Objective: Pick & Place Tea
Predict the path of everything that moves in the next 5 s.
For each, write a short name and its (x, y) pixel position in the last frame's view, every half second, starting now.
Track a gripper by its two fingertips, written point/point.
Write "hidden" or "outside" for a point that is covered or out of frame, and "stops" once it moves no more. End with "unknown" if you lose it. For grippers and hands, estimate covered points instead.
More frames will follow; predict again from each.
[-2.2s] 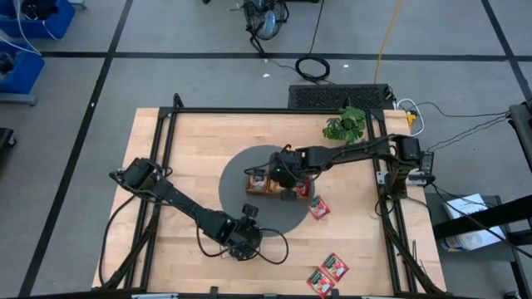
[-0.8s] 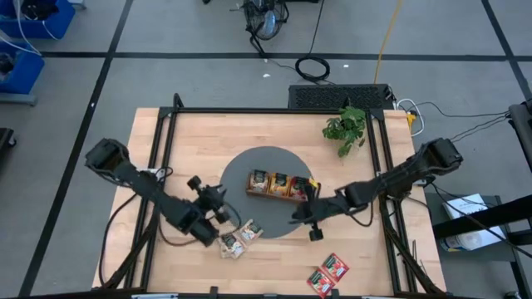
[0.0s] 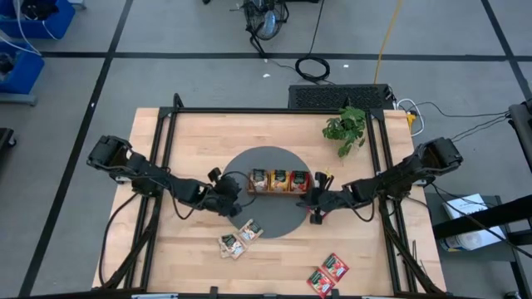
white tea packet: (250, 231) (250, 231) (251, 230) (251, 230) (254, 228) (256, 227) (258, 225) (260, 225) (263, 225) (265, 226) (268, 226)
robot's left gripper: (240, 184)/(242, 189) (244, 201)/(245, 206) (240, 236)/(240, 241) (238, 237)/(238, 242) (246, 232)/(246, 237) (246, 234)/(246, 239) (249, 226)/(249, 231) (251, 227)/(250, 232) (253, 228)/(252, 233) (255, 228)/(254, 233) (248, 245)/(247, 251)
robot's right gripper: (298, 197)/(298, 197) (294, 201)/(294, 201) (276, 222)/(276, 221) (261, 227)/(262, 223) (264, 229)/(265, 224) (264, 228)/(265, 223) (265, 226)/(265, 221) (265, 226)/(266, 221) (265, 225)/(266, 221) (265, 226)/(265, 226) (269, 222)/(269, 222)

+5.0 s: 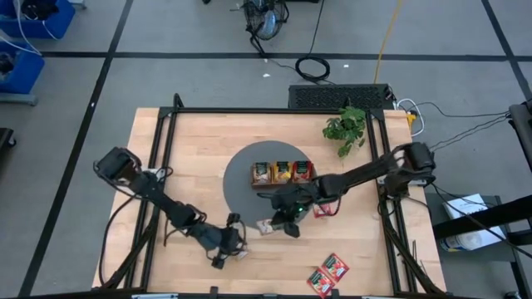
white tea packet: (268, 226) (265, 187) hidden hidden hidden hidden (258, 171) hidden (258, 172) stops
robot's left gripper: (248, 245)/(247, 251) (241, 252)/(239, 257) (240, 251)/(238, 256) (239, 251)/(237, 256) (239, 251)/(237, 256) (239, 251)/(237, 256) (239, 251)/(237, 256) (239, 251)/(237, 256) (238, 247)/(236, 253) (255, 215)/(255, 221) (259, 186)/(262, 191)
robot's right gripper: (269, 222)/(269, 222) (272, 172)/(272, 172) (264, 168)/(264, 168) (263, 168)/(263, 168) (265, 169)/(265, 169) (260, 164)/(260, 164) (260, 172)/(258, 170) (258, 172)/(255, 168) (267, 181)/(267, 180) (292, 195)/(292, 195) (303, 200)/(303, 200)

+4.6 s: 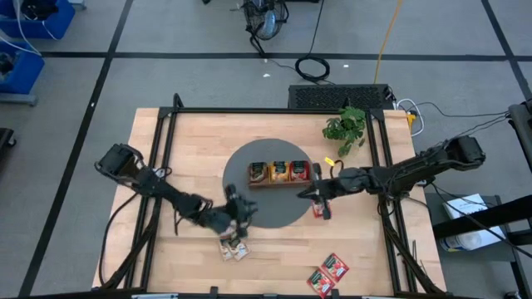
red tea packet: (321, 207) (321, 207) (321, 207) (321, 207) (321, 207) (321, 207) (321, 207) (314, 214) (306, 223) (302, 227) (300, 230)
robot's left gripper: (258, 205)/(259, 211) (258, 185)/(259, 188) (254, 181)/(254, 181) (253, 175)/(253, 175) (266, 182)/(266, 183) (267, 223)/(267, 225) (271, 212)/(271, 213) (273, 212)/(273, 214) (272, 218)/(272, 220) stops
robot's right gripper: (296, 195)/(296, 195) (304, 200)/(304, 200) (305, 200)/(305, 200) (305, 200)/(305, 200) (306, 202)/(306, 202) (314, 192)/(314, 192) (323, 200)/(323, 200) (324, 207)/(324, 207) (309, 221)/(309, 221) (307, 223)/(307, 223) (311, 228)/(311, 228)

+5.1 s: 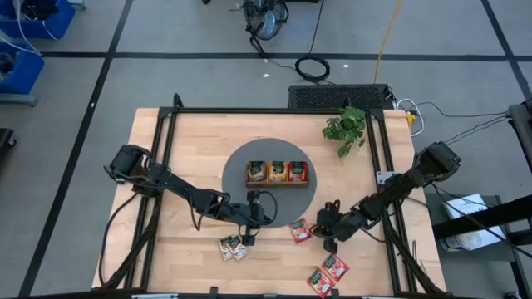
red tea packet: (300, 230) (300, 230) (299, 230) (300, 230) (301, 230) (302, 229) (304, 227) (305, 226) (306, 225) (304, 222) (300, 198)
robot's left gripper: (272, 221)/(271, 222) (272, 222)/(271, 223) (271, 221)/(271, 223) (272, 226)/(272, 227) (292, 242)/(292, 243) (294, 233)/(294, 234) (293, 232)/(293, 234) (296, 230)/(296, 231) (295, 231)/(295, 232) (288, 235)/(287, 236) (261, 243)/(261, 244)
robot's right gripper: (311, 233)/(311, 233) (311, 234)/(311, 234) (309, 236)/(309, 236) (303, 245)/(303, 245) (313, 224)/(313, 224) (312, 226)/(313, 222) (314, 228)/(315, 224) (308, 226)/(309, 223) (306, 223)/(307, 221) (306, 222)/(306, 222) (301, 188)/(301, 187)

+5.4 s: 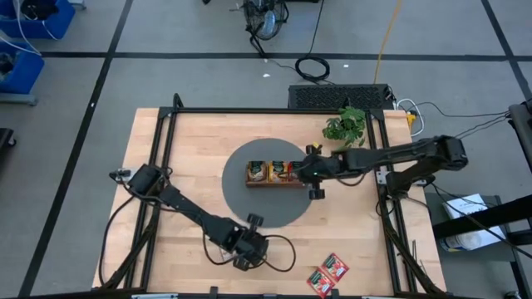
white tea packet: hidden hidden hidden hidden hidden (238, 245) (241, 242) (243, 239) (246, 237) stops
white tea packet: (227, 249) (227, 249) (227, 249) (227, 248) (228, 247) (228, 246) (231, 243) (233, 241) (235, 238) hidden hidden
robot's left gripper: (261, 242)/(260, 243) (260, 246)/(260, 248) (261, 245)/(261, 247) (262, 244)/(262, 246) (246, 249)/(246, 251) (229, 259)/(229, 261) (228, 243)/(229, 245) (237, 235)/(237, 236) (248, 248)/(248, 250) (246, 246)/(246, 248) (244, 244)/(244, 245)
robot's right gripper: (299, 173)/(299, 173) (296, 174)/(296, 174) (298, 174)/(298, 173) (295, 174)/(295, 167) (288, 205)/(287, 198) (273, 241)/(272, 241) (268, 231)/(268, 230) (268, 230)/(268, 230) (268, 230)/(268, 230) (267, 229)/(267, 229) (264, 227)/(263, 226)

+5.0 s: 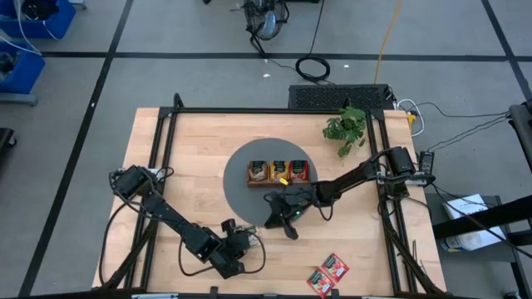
white tea packet: (249, 236) (249, 236) (249, 236) (251, 235) (253, 234) (253, 231) (253, 228) hidden hidden (259, 173) (256, 172)
robot's left gripper: (244, 244)/(244, 245) (245, 242)/(245, 243) (244, 242)/(244, 243) (244, 242)/(245, 243) (247, 241)/(247, 243) (252, 238)/(252, 240) (255, 242)/(255, 243) (249, 256)/(248, 257) (238, 256)/(238, 257) stops
robot's right gripper: (264, 227)/(263, 226) (258, 232)/(258, 227) (263, 231)/(263, 226) (264, 223)/(264, 217) (261, 229)/(261, 223) (262, 231)/(262, 225) (261, 230)/(261, 230) (259, 229)/(259, 229) (256, 187)/(256, 187) (257, 174)/(257, 174) (258, 176)/(258, 176)

